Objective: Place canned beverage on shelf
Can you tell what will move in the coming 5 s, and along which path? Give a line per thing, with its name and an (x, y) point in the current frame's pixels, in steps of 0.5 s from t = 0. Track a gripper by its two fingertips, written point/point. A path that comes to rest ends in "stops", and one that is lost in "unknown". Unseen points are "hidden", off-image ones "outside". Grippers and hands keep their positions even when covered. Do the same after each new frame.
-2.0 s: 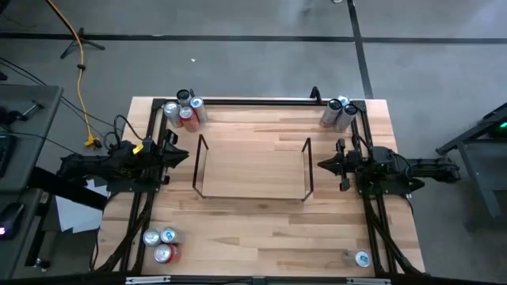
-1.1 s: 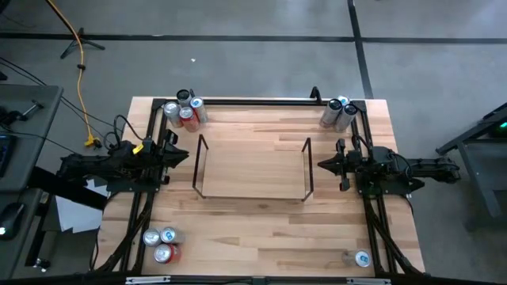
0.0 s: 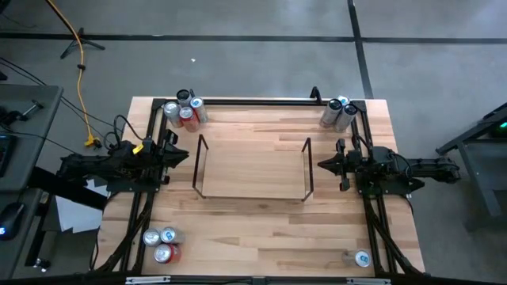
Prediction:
silver can with black top: (331, 113) (331, 113) (331, 113) (331, 113) (331, 113) (331, 113) (331, 113) (331, 113) (319, 99) (290, 116) (282, 143)
robot's right gripper: (318, 164)/(318, 164) (343, 133)/(343, 133) (335, 121)/(335, 119) (325, 98)/(339, 101) (325, 95)/(343, 98) (326, 106)/(344, 104) (324, 109)/(341, 107) (328, 110)/(339, 108) (319, 98)/(330, 96) (290, 102)/(298, 95) (286, 144)/(289, 131)

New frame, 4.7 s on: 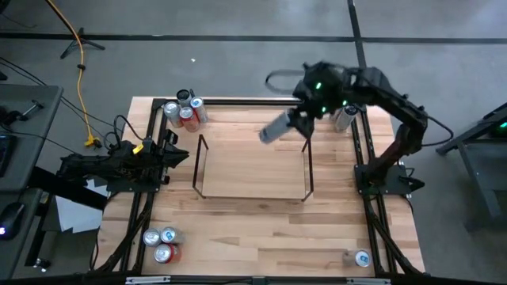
silver can with black top: (278, 127) (279, 147) (279, 147) (289, 149) (303, 156) (301, 158) stops
wooden shelf with black handles: (253, 170) (253, 170) (253, 170) (258, 171) (266, 171) stops
robot's right gripper: (289, 124)/(294, 113) (282, 149)/(284, 136) (278, 146)/(285, 135) (293, 145)/(301, 135) (306, 154)/(310, 142) (309, 158)/(303, 146) (309, 161)/(305, 148) (304, 163)/(301, 147) (310, 161)/(307, 145) (292, 151)/(293, 138) (286, 157)/(286, 157)

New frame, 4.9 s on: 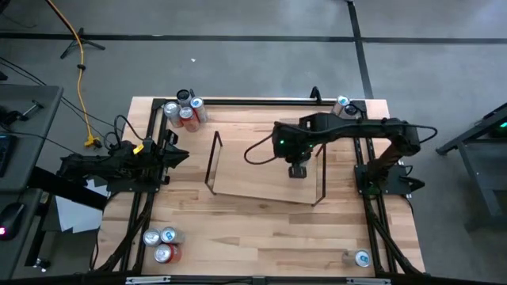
silver can with black top: (300, 161) (304, 161) (310, 159) stops
robot's right gripper: (286, 159)/(286, 158) (296, 157)/(296, 157) (303, 155)/(303, 155) (303, 151)/(303, 151) (305, 123)/(305, 123) (336, 101)/(338, 100) (345, 99)/(361, 98) (343, 100)/(359, 102) (348, 107)/(361, 113) (347, 101)/(360, 109) (345, 104)/(357, 112)

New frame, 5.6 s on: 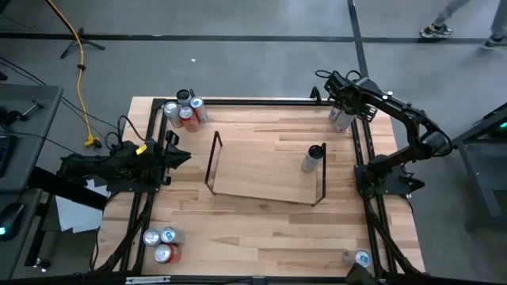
silver can with black top: (346, 118) (346, 118) (346, 114) (314, 102) (303, 124) (299, 155) (290, 171) (282, 173) (274, 173) stops
robot's right gripper: (345, 108)/(357, 114) (345, 110)/(356, 114) (345, 106)/(357, 110) (324, 93)/(334, 95) (295, 112)/(301, 105) (296, 151)/(301, 139) (287, 171)/(289, 157) (273, 176)/(274, 162) (269, 177)/(270, 162) (269, 174)/(269, 159) (266, 175)/(266, 160)

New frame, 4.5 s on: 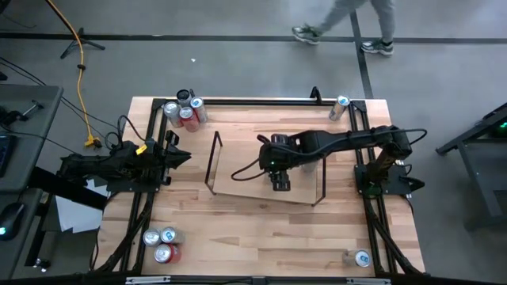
robot's right gripper: (269, 174)/(269, 159) (266, 175)/(266, 160) (265, 175)/(265, 160) (267, 175)/(267, 160) (273, 176)/(272, 157) (273, 156)/(269, 135) (286, 177)/(268, 162) (281, 175)/(263, 164) (279, 175)/(261, 165) stops

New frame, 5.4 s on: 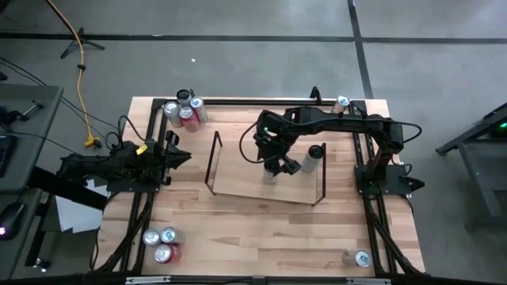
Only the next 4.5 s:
silver can with black top: (271, 171) (271, 171) (271, 172) (270, 173) (276, 165) (279, 182) hidden hidden (303, 180) (303, 180)
robot's right gripper: (273, 176)/(259, 161) (280, 176)/(263, 163) (277, 172)/(263, 162) (275, 174)/(266, 164) (276, 165)/(277, 152) (283, 178)/(295, 171) (292, 177)/(305, 172) (305, 175)/(318, 170) stops

